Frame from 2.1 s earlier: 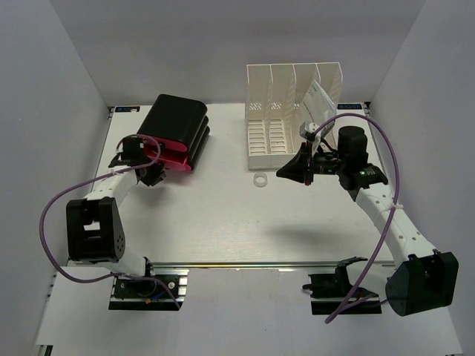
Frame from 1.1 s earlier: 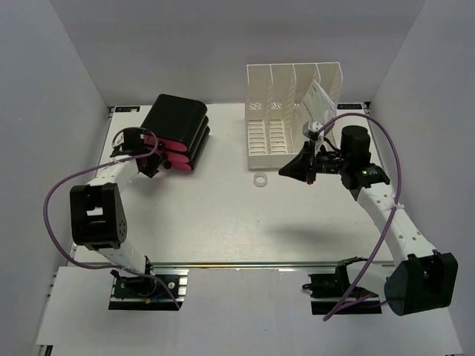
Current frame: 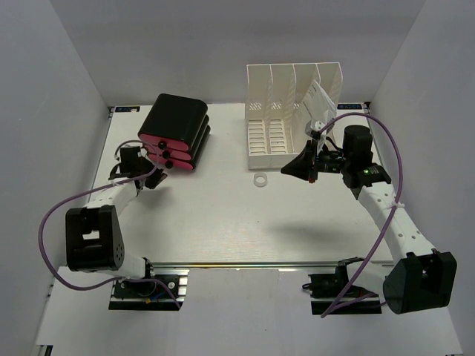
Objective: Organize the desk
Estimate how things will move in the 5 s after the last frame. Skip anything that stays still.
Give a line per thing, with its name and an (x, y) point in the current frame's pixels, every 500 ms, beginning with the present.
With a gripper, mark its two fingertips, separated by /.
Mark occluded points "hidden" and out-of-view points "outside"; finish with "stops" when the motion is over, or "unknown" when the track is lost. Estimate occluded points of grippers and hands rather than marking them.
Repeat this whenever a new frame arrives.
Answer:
robot's left gripper: (165, 175)/(165, 175) (167, 174)/(170, 170) (162, 174)/(167, 166) (166, 175)/(170, 172) (163, 170)/(169, 168) (162, 166)/(171, 163) (164, 168)/(173, 164) (167, 165)/(172, 162) (165, 170)/(170, 167) (156, 179)/(164, 175) (149, 173)/(159, 167)
robot's right gripper: (281, 169)/(281, 169) (281, 169)/(281, 169) (281, 169)/(281, 169) (281, 171)/(281, 171) (281, 172)/(281, 172) (281, 172)/(281, 172) (281, 172)/(281, 172) (281, 173)/(281, 173) (281, 173)/(281, 173) (284, 173)/(284, 173) (282, 188)/(282, 179)

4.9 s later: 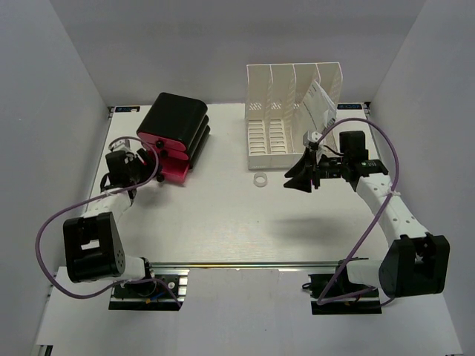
robot's left gripper: (148, 173)/(161, 165) (154, 165)/(154, 165) (142, 169)/(152, 166) (139, 168)/(150, 165) (138, 168)/(150, 165) (138, 169)/(149, 166) (129, 170)/(141, 166) (119, 174)/(130, 168) stops
robot's right gripper: (283, 184)/(284, 175) (272, 207)/(270, 196) (266, 186)/(263, 176) (263, 188)/(261, 179) (261, 188)/(258, 179) (260, 187)/(260, 186) (212, 185)/(212, 184) (172, 176)/(172, 175) (166, 169)/(166, 169) (167, 168)/(167, 164) (168, 173)/(168, 166)

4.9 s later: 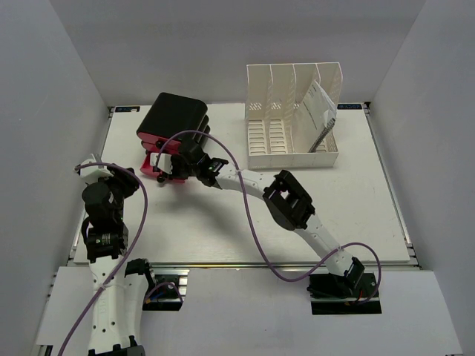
robot's right gripper: (168, 172)/(168, 165) (169, 184)/(169, 184) (170, 175)/(170, 175) (170, 175)/(170, 175) (170, 181)/(170, 181) (170, 182)/(170, 182) (171, 173)/(171, 173) (168, 171)/(168, 171) (166, 187)/(166, 187) (170, 184)/(170, 184) (171, 173)/(171, 173)

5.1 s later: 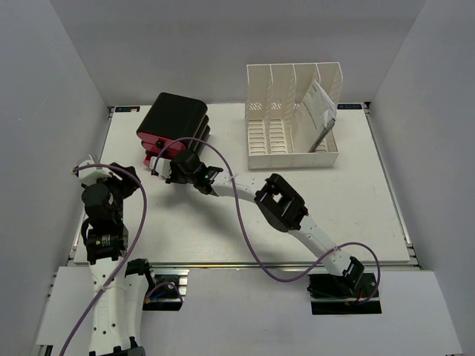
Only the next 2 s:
robot's left gripper: (115, 175)/(131, 167) (114, 176)/(131, 166) (114, 176)/(132, 166) (128, 169)/(151, 162) (167, 170)/(183, 171)
robot's right gripper: (172, 170)/(172, 170) (179, 167)/(179, 167) (183, 175)/(183, 175) (199, 170)/(203, 157) (266, 179)/(282, 158)

